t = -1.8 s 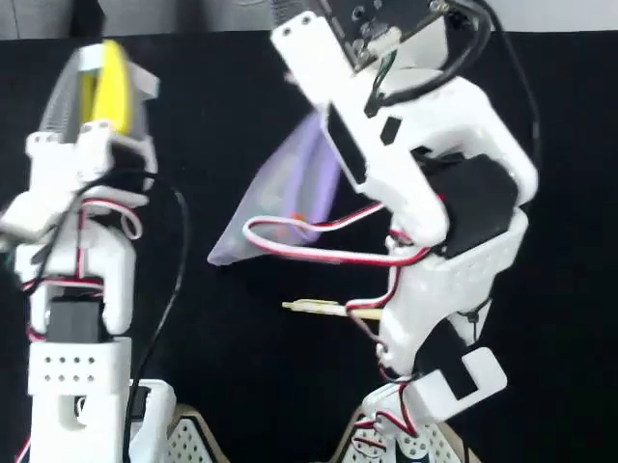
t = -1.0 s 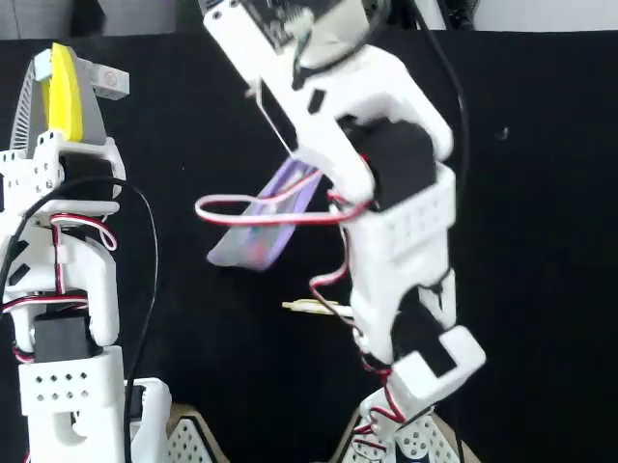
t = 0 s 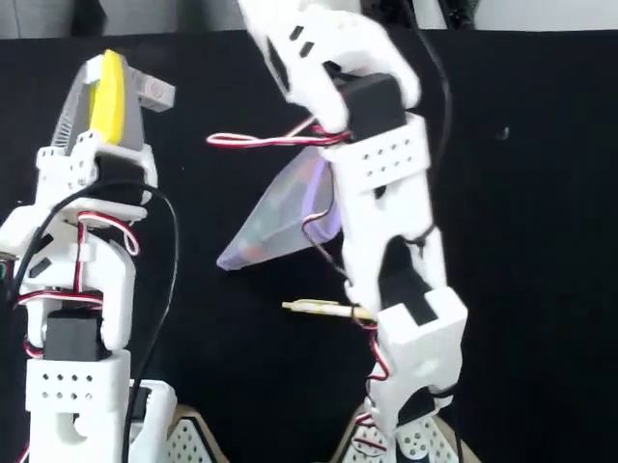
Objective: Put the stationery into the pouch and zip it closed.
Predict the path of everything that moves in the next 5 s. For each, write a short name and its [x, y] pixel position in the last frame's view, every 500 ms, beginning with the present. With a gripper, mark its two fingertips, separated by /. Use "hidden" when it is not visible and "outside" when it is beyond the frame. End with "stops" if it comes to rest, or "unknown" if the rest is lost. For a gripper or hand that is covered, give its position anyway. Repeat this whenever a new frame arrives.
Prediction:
purple mesh zipper pouch: [288, 208] [354, 202] [421, 195] [389, 175] [366, 160] [377, 163] [387, 166] [387, 169] [380, 170] [370, 168] [370, 168]
pale green eraser: [130, 84] [120, 83] [109, 83] [152, 88] [199, 91] [259, 90] [320, 88] [343, 104] [357, 138] [379, 201] [380, 202]
green and white glue stick: [258, 230] [330, 230] [402, 230] [394, 217] [388, 209] [390, 216] [393, 224] stops
orange-capped pen: [270, 220] hidden hidden hidden [376, 165] [386, 169] [396, 174] [396, 176] [393, 181] [388, 181] [387, 181]
left gripper: [110, 50]/[86, 63] [98, 50]/[76, 63] [87, 50]/[66, 64] [134, 54]/[111, 65] [184, 56]/[160, 65] [250, 54]/[226, 60] [317, 52]/[293, 56] [345, 70]/[323, 72] [366, 117]/[337, 114] [313, 85]/[267, 88] [327, 216]/[301, 200]

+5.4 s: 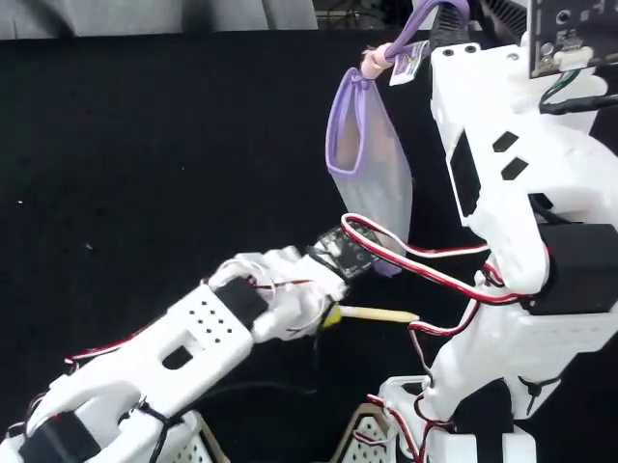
purple mesh zipper pouch: [371, 168] [371, 168] [371, 168] [371, 168] [390, 169] [380, 169] [380, 169] [380, 169] [379, 170] [375, 169] [360, 183]
pale green eraser: [381, 203] [381, 203] [381, 203] [381, 203] [396, 201] [388, 201] [388, 201] [388, 202] [387, 203] [385, 203] hidden
yellow pen: [351, 311] [351, 311] [351, 310] hidden hidden [233, 82] [305, 60] [333, 79] [354, 127] [372, 180] [356, 188]
orange-capped pen: [386, 181] [386, 181] [386, 181] [386, 181] [405, 178] [395, 178] [395, 178] [394, 180] [392, 180] [389, 180] hidden
pastel peach and blue pen: [396, 205] [396, 205] [396, 205] [396, 205] [409, 203] [402, 201] [402, 201] [402, 202] [401, 203] [398, 203] hidden
left gripper: [338, 320]/[328, 289] [367, 331]/[361, 298] [369, 320]/[366, 304] [348, 311]/[344, 296] [267, 224]/[256, 214] [245, 72]/[222, 74] [312, 42]/[290, 45] [341, 62]/[320, 64] [366, 80]/[340, 81] [302, 39]/[265, 44] [135, 57]/[101, 74]
right gripper: [448, 0]/[463, 0] [448, 0]/[463, 0] [448, 0]/[463, 0] [448, 0]/[463, 0] [448, 0]/[463, 0] [448, 0]/[463, 0] [446, 0]/[462, 0] [446, 0]/[462, 0] [446, 0]/[462, 0] [446, 0]/[462, 0] [392, 44]/[407, 35]

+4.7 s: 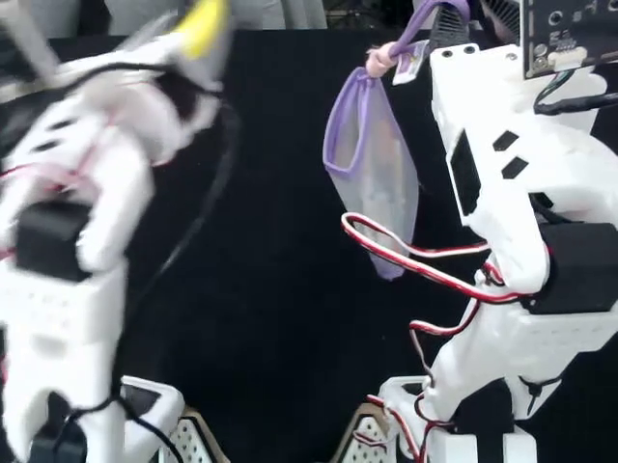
purple mesh zipper pouch: [373, 169] [351, 193] [379, 287] [377, 291] [377, 291] [380, 288] [377, 283] [377, 283] [377, 284] [377, 284] [376, 272]
yellow pen: [375, 188] [343, 188] hidden hidden hidden hidden hidden hidden hidden hidden hidden
orange-capped pen: [388, 180] hidden [352, 297] [356, 299] [359, 299] [368, 297] [361, 292] [362, 291] [365, 291] stops
left gripper: [218, 0]/[180, 10] [80, 95]/[49, 118] [89, 142]/[57, 158] [257, 297]/[232, 273] [329, 362]/[308, 325] [363, 346]/[348, 312] [351, 350]/[335, 312] [355, 351]/[339, 314] [367, 349]/[351, 316] [375, 346]/[355, 315] [373, 334]/[347, 300]
right gripper: [446, 0]/[462, 0] [355, 73]/[371, 59] [392, 131]/[407, 112] [370, 113]/[385, 96] [368, 105]/[383, 88] [382, 79]/[395, 63] [367, 56]/[382, 42] [362, 52]/[377, 38] stops

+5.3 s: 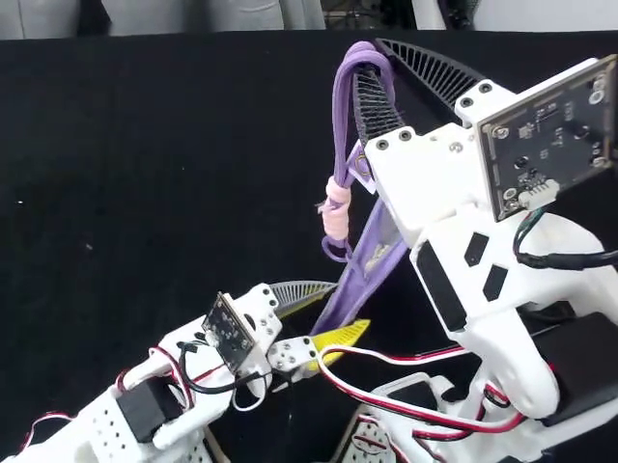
purple mesh zipper pouch: [375, 256] [371, 245] [363, 243] [354, 240] [350, 233] [318, 220] [266, 214] [247, 226] [247, 243] [260, 243] [264, 242]
pale green eraser: hidden hidden hidden hidden [352, 253] [336, 237] [303, 223] [286, 225] [283, 234] [292, 232] [295, 231]
yellow pen: [380, 255] hidden hidden hidden [341, 245] [318, 220] [272, 202] [247, 209] [241, 225] [251, 212] [254, 208]
green and white glue stick: hidden hidden hidden hidden [349, 266] [332, 255] [307, 246] [296, 249] [297, 258] stops
orange-capped pen: hidden hidden hidden hidden [331, 269] [312, 249] [271, 231] [252, 237] [253, 250] [262, 240] [265, 237]
pastel peach and blue pen: hidden hidden hidden hidden hidden [304, 258] [287, 257] [279, 263] [285, 273] stops
left gripper: [370, 320]/[339, 285] [352, 303]/[328, 280] [336, 287]/[316, 272] [325, 273]/[306, 260] [319, 263]/[302, 251] [291, 237]/[271, 229] [247, 219]/[213, 215] [224, 255]/[187, 243] [215, 316]/[186, 290] [169, 288]/[136, 272] [105, 254]/[76, 261]
right gripper: [361, 53]/[376, 39] [390, 38]/[406, 26] [407, 29]/[424, 18] outside outside outside [372, 5]/[385, 0] [348, 35]/[361, 28] [309, 85]/[322, 75] [321, 113]/[336, 100] [348, 74]/[362, 59]

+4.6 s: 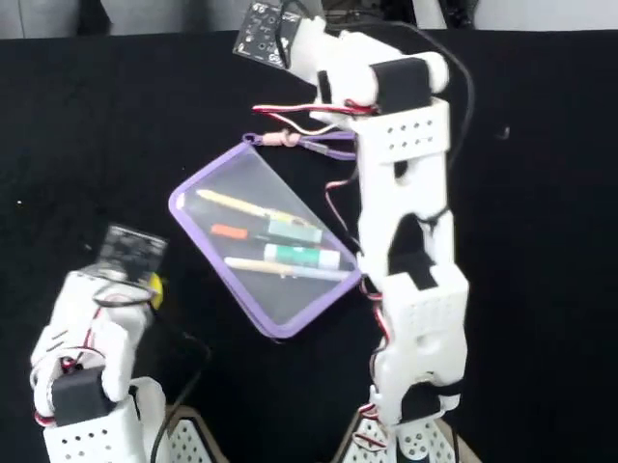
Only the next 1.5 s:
left gripper: [157, 278]/[124, 265] [92, 248]/[64, 260] [116, 269]/[93, 276] [126, 291]/[109, 290]
right gripper: [326, 118]/[342, 104] [353, 64]/[367, 48] [380, 173]/[393, 161] [402, 235]/[415, 228]

